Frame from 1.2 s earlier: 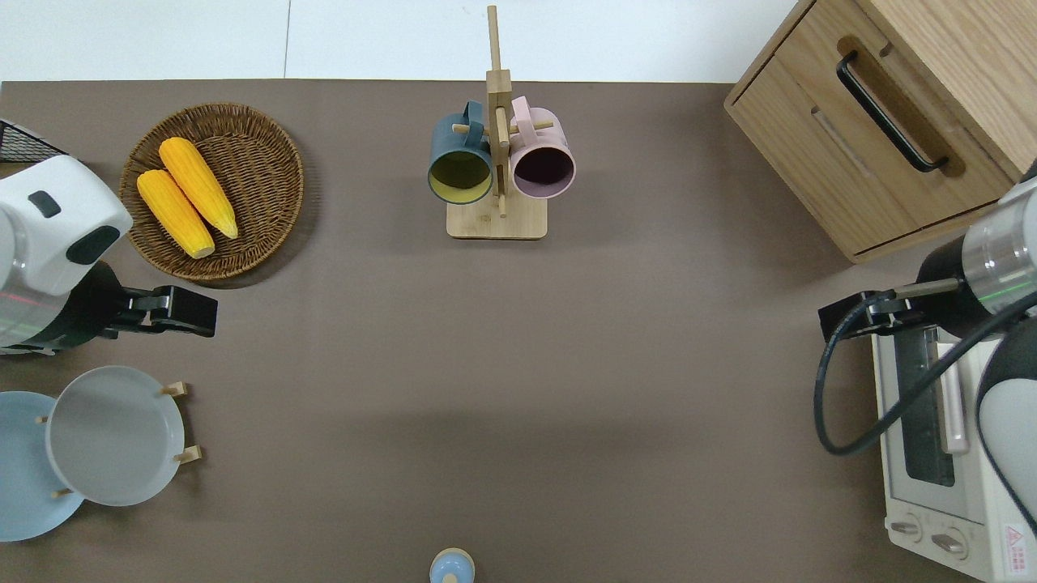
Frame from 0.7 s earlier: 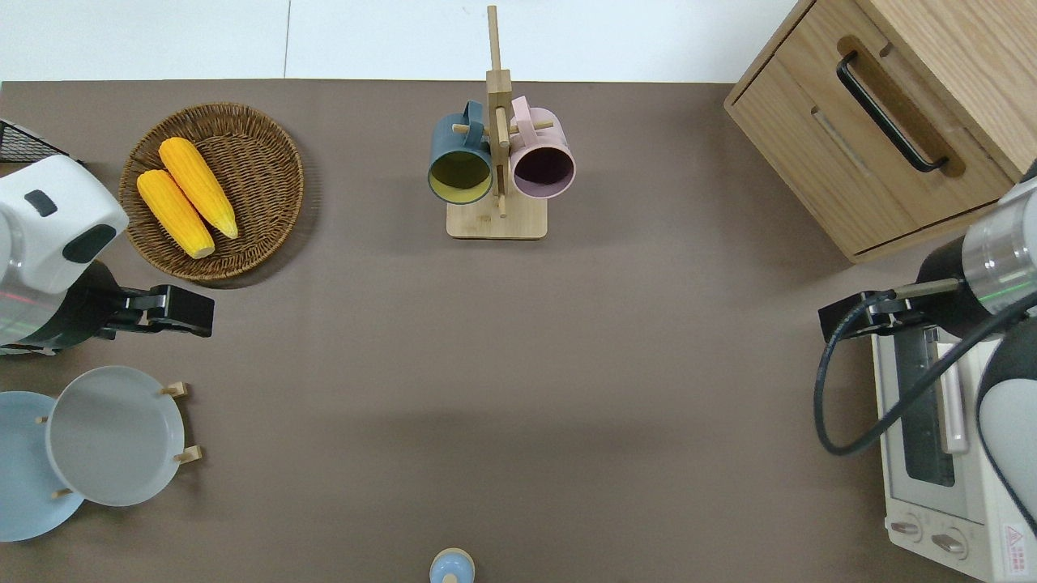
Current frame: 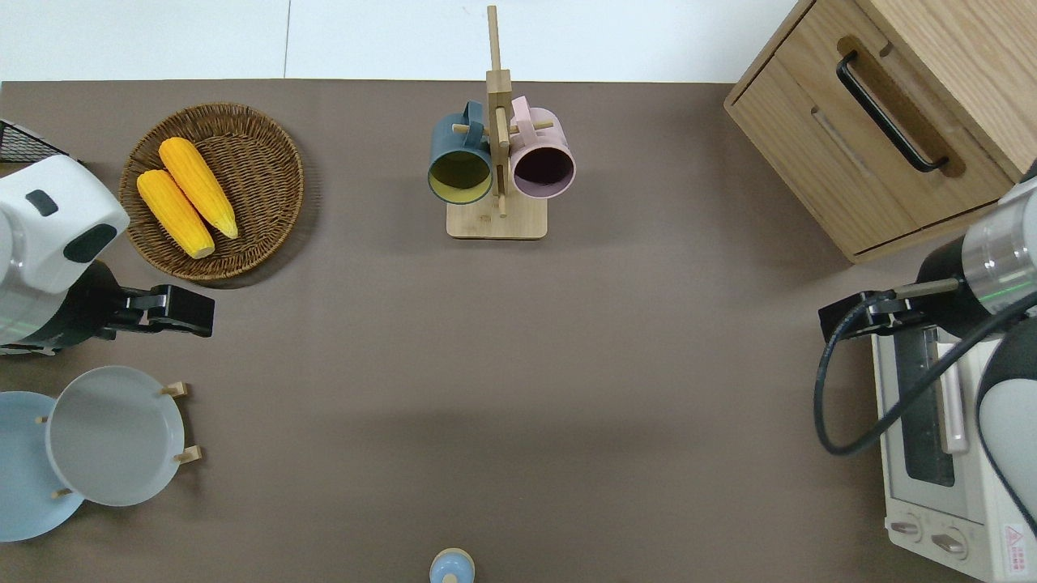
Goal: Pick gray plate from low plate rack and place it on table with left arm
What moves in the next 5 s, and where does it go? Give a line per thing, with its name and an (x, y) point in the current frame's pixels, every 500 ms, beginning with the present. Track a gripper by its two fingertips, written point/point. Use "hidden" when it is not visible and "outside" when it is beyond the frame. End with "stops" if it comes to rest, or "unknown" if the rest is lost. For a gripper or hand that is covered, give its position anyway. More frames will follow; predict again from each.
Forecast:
gray plate: (115, 436) (115, 436) (115, 436) (115, 436) (116, 436) (117, 436) (117, 436) (114, 436) (79, 439) (46, 447) (31, 452)
robot's left gripper: (195, 331)/(104, 335) (100, 347)/(1, 353) (53, 374)/outside (65, 396)/outside (91, 423)/(15, 431) (90, 431)/(51, 435) (77, 433)/(65, 434) (77, 433)/(65, 434) (46, 435)/(33, 437) outside outside

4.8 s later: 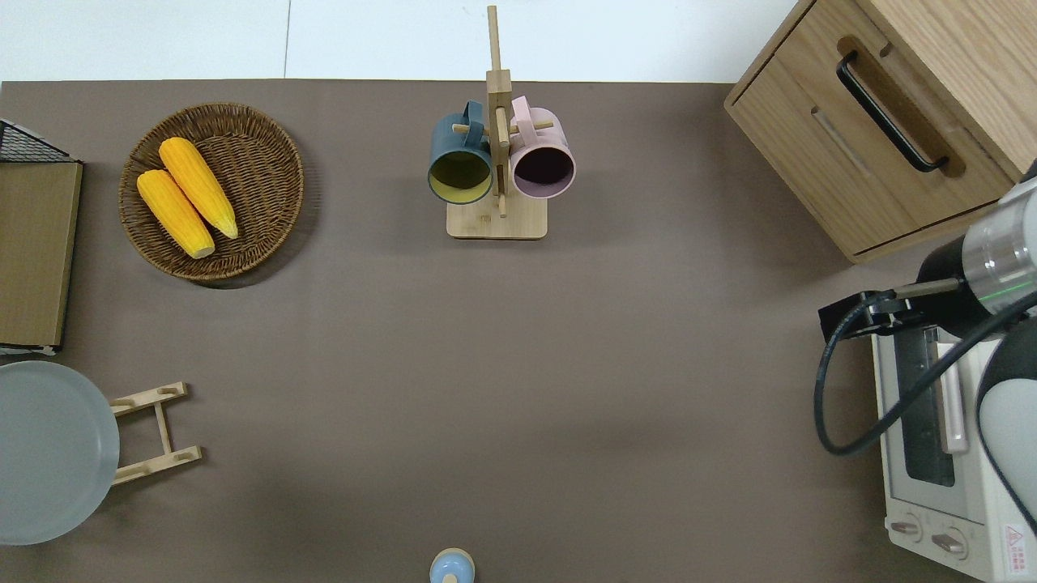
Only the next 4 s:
gray plate: (32, 452) (40, 449) (199, 406) (253, 399) (282, 394) (299, 389) (309, 384) stops
robot's left gripper: outside (6, 440)/outside (132, 409)/(121, 412) (233, 391)/(223, 394) (257, 387)/(248, 389) (265, 382)/(246, 387) (275, 376)/(216, 390) (239, 370)/(170, 381) (162, 351)/(75, 361)

